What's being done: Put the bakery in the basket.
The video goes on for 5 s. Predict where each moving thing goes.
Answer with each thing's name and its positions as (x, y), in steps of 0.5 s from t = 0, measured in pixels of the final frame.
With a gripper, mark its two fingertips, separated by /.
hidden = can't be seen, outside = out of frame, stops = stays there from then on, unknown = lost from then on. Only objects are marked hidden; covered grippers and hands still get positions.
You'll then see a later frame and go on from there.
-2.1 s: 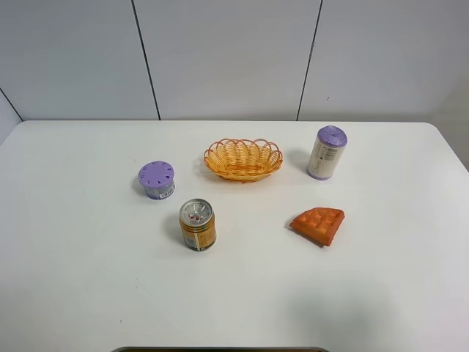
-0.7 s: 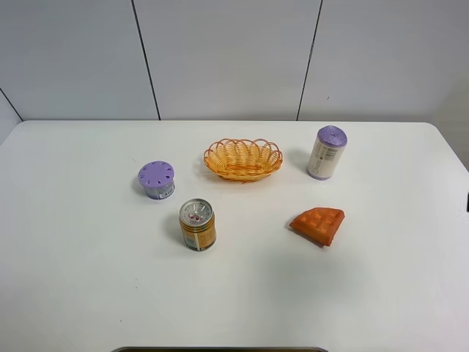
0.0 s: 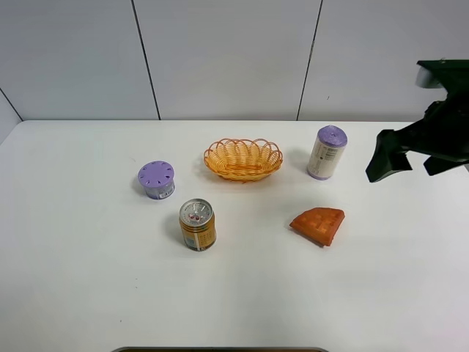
orange-brown waffle wedge: (319, 225) (319, 225) (319, 225) (319, 225) (319, 225) (318, 226) (317, 227) (317, 223) (317, 216) (315, 200) (306, 152)
black robot gripper: (371, 181)/(430, 175) (328, 201)/(378, 188) (312, 220)/(358, 205) (310, 226)/(353, 210) (308, 230)/(350, 212) (306, 237)/(345, 218) (306, 242)/(342, 224) (307, 238)/(341, 221) (308, 232)/(342, 215) (306, 216)/(342, 199) (295, 167)/(333, 154)

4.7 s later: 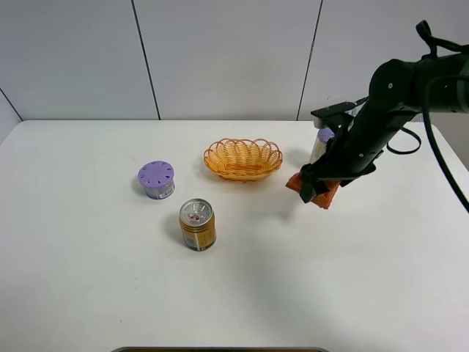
orange-brown waffle wedge: (314, 187) (298, 127) (265, 124) (239, 146) (240, 152) (241, 152) stops
black robot gripper: (305, 202)/(342, 186) (286, 142)/(325, 131) (255, 139)/(291, 128) (229, 159)/(263, 147) (230, 164)/(263, 152) (229, 157)/(265, 146) (229, 150)/(267, 140) (270, 137)/(318, 128) (339, 119)/(402, 114) (394, 105)/(468, 102) outside

